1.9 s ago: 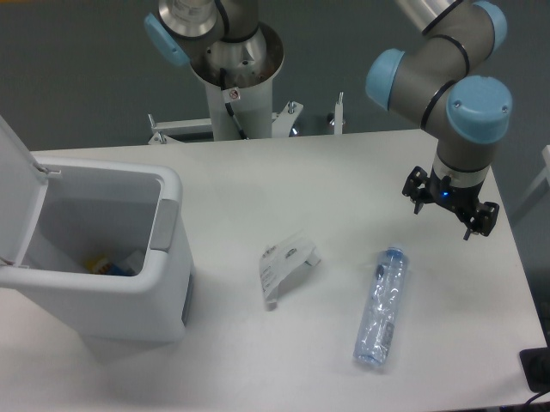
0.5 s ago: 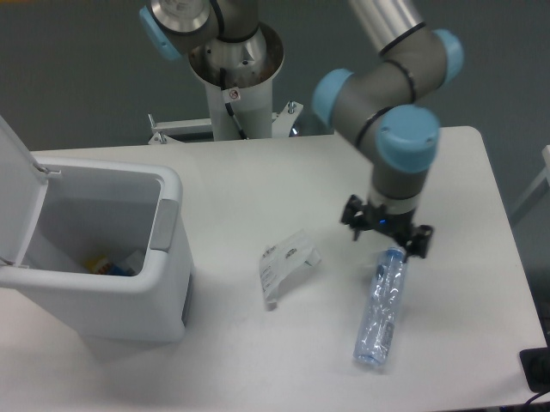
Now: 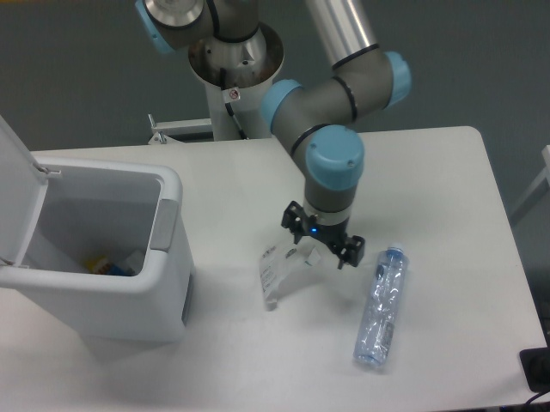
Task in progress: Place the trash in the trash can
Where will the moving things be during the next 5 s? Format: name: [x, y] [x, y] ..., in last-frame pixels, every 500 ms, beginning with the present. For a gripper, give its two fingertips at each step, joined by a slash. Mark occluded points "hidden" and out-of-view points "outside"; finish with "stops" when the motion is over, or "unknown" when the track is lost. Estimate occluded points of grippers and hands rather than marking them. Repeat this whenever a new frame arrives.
white plastic wrapper: [285, 269] [285, 269] [287, 273] [295, 287] [291, 292] [276, 290] [224, 261] [143, 237] [118, 247] [126, 257] [126, 257]
gripper: [339, 264]/[298, 240] [322, 267]/[284, 244] [301, 256]/[301, 256] [312, 258]/[312, 258] [304, 280]/[304, 280] [285, 281]/[285, 281] [233, 236]/[233, 236] [144, 202]/[144, 202] [149, 223]/[94, 189] [279, 267]/[216, 247] [361, 325]/[305, 317]

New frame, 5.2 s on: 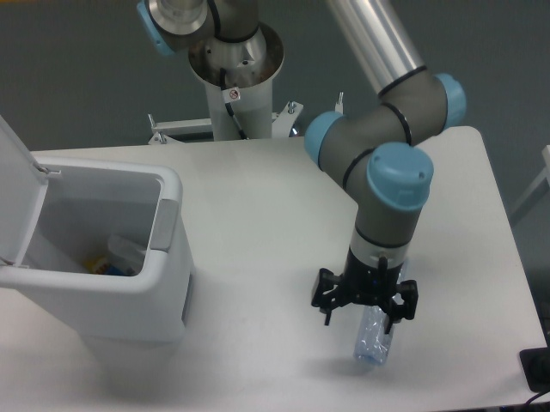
clear plastic bottle: [381, 307] [381, 307] [381, 307] [381, 307] [378, 307] [371, 305] [351, 312] [330, 319] [289, 312] [210, 274] [131, 236]
gripper: [382, 334]/[326, 326] [402, 328]/[350, 316] [400, 341]/[351, 327] [393, 345]/[346, 330] [392, 344]/[349, 330] [371, 343]/[354, 338] [362, 349]/[345, 343] [351, 354]/[331, 350] [315, 343]/[286, 335] [242, 297]/[208, 279] [156, 261]/[124, 239]

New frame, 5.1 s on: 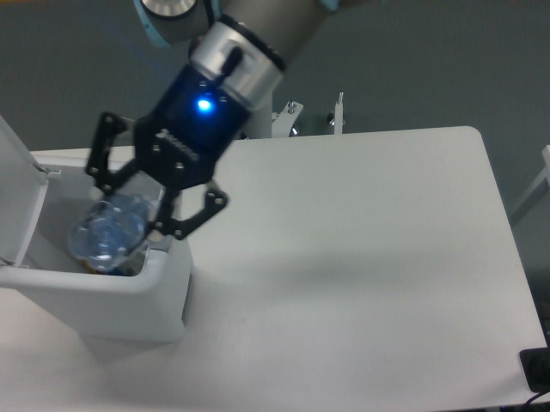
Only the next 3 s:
clear plastic bottle: [113, 227] [87, 241] [100, 244] [105, 249] [105, 265] stops
gripper: [143, 251]/[110, 229] [80, 258]/[43, 228] [114, 275]/[55, 224] [264, 293]/[201, 255] [376, 304]/[318, 281] [442, 257]/[390, 242] [451, 241]/[404, 216]

